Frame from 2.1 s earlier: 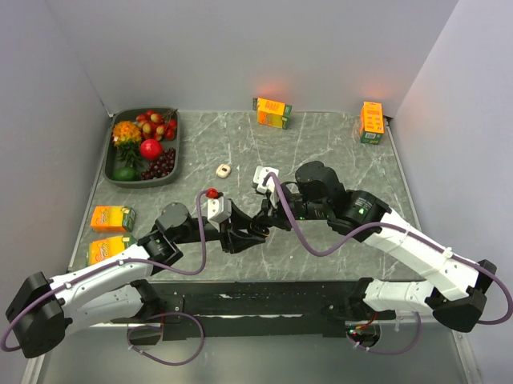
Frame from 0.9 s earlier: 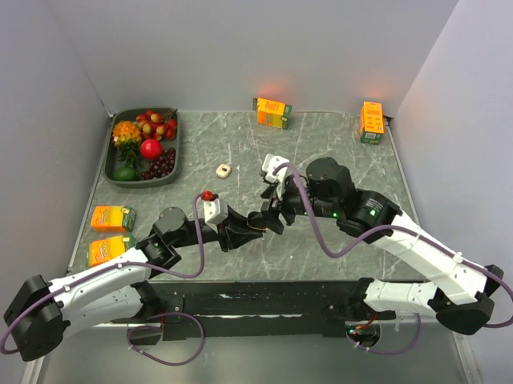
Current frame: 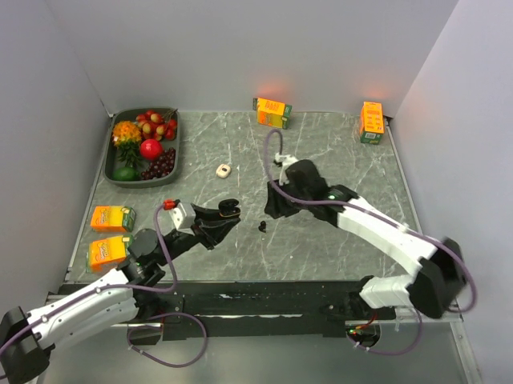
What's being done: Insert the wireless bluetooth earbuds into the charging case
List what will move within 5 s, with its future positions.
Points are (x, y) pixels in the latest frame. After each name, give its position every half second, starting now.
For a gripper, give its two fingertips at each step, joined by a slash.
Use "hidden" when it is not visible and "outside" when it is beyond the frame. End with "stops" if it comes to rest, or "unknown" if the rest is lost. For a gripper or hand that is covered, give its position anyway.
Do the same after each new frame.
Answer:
black earbud: (262, 229) (263, 230) hidden hidden hidden hidden (254, 194) hidden hidden hidden (281, 214)
robot's right gripper: (265, 211)/(276, 207) (252, 226)/(263, 220) (256, 228)/(265, 223) (258, 229)/(264, 226) (257, 230)/(262, 228) (256, 229)/(260, 227) (253, 196)/(257, 195) (257, 204)/(260, 204) (273, 213)/(276, 213) (278, 212)/(288, 214) (272, 207)/(282, 204)

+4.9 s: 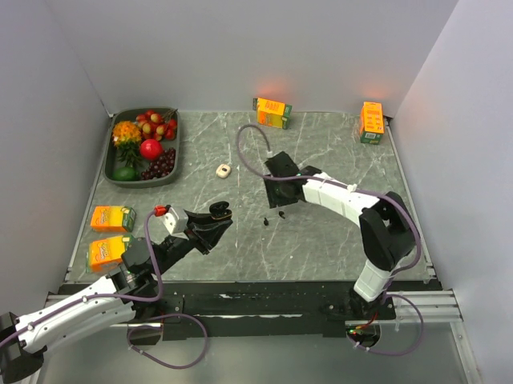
robot's right gripper: (273, 205)/(283, 202) (278, 218)/(288, 213) (276, 218)/(285, 213) (275, 216)/(283, 212) (278, 213)/(281, 212) (281, 207)/(290, 207) (283, 209)/(292, 207) (281, 213)/(290, 208) (280, 209)/(287, 206) (280, 211)/(281, 211) (276, 217)/(279, 218)

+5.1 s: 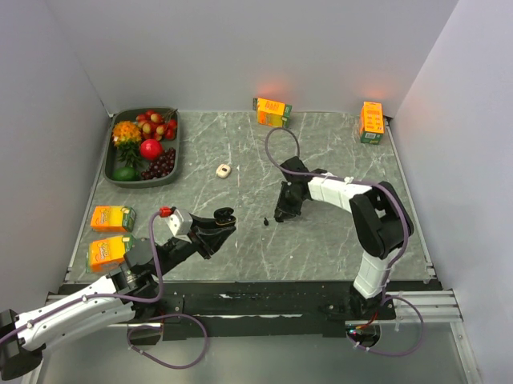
black earbud: (279, 219) (278, 219) (278, 219) (278, 219) hidden hidden hidden hidden (263, 194) hidden hidden
robot's left gripper: (230, 221)/(235, 226) (230, 220)/(235, 226) (228, 220)/(233, 225) (228, 221)/(233, 226) (228, 221)/(233, 227) (229, 221)/(233, 227) (229, 221)/(233, 227) (230, 221)/(234, 227) (234, 216)/(238, 221) (240, 210)/(245, 215) (242, 201)/(247, 207)
robot's right gripper: (275, 216)/(280, 218) (270, 200)/(295, 199) (277, 204)/(295, 202) (272, 210)/(280, 206) (273, 220)/(283, 214) (272, 221)/(281, 216) (274, 219)/(277, 217) (272, 208)/(276, 207) (263, 192)/(265, 192) (263, 180)/(264, 179) (259, 192)/(259, 190)

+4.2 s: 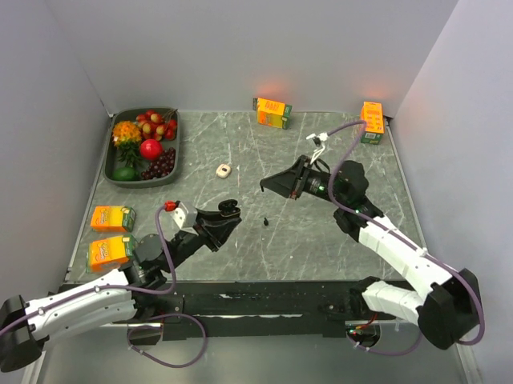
robot's left gripper: (235, 212)/(240, 217) (241, 206)/(246, 211) (242, 201)/(247, 207) (239, 203)/(243, 209) (238, 204)/(242, 211) (237, 206)/(241, 212) (237, 206)/(241, 212) (238, 208)/(242, 215) (239, 209)/(242, 215) (240, 212)/(244, 218) (240, 213)/(244, 219)
robot's right gripper: (261, 180)/(263, 180) (264, 183)/(264, 182) (256, 193)/(256, 190) (246, 192)/(247, 189) (239, 193)/(240, 190) (229, 198)/(230, 195) (224, 201)/(225, 198) (221, 202)/(222, 199) (220, 204)/(222, 201) (222, 207)/(224, 205) (226, 208)/(228, 206)

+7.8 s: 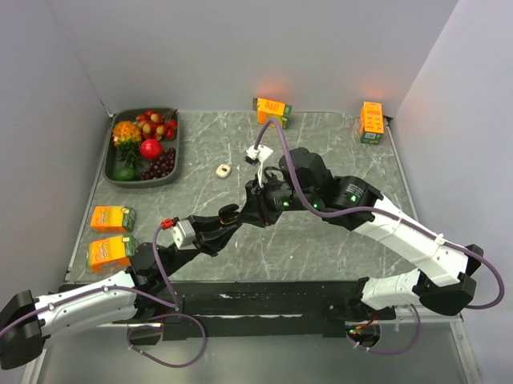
robot's right gripper: (238, 218)/(241, 214) (233, 214)/(236, 210) (230, 211)/(233, 207) (227, 215)/(230, 212) (228, 216)/(231, 212) (228, 215)/(231, 211) (231, 216)/(234, 213) (230, 219)/(237, 213) (230, 219)/(238, 210) (236, 212)/(247, 200) (243, 220)/(250, 207)

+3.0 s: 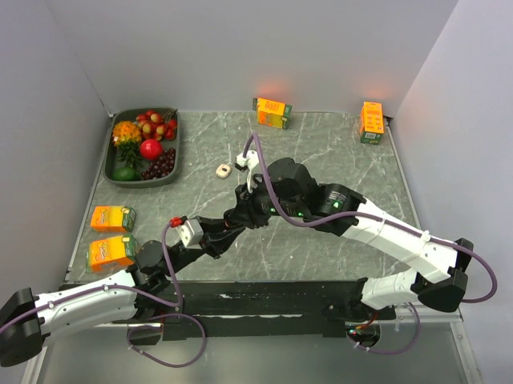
robot's right gripper: (231, 216)/(234, 213) (230, 219)/(237, 213) (230, 219)/(238, 210) (236, 212)/(247, 200) (243, 220)/(250, 207) (239, 220)/(245, 209) (238, 217)/(240, 211) (238, 214)/(238, 214) (236, 217)/(242, 207) (231, 208)/(241, 199) (234, 207)/(246, 200)

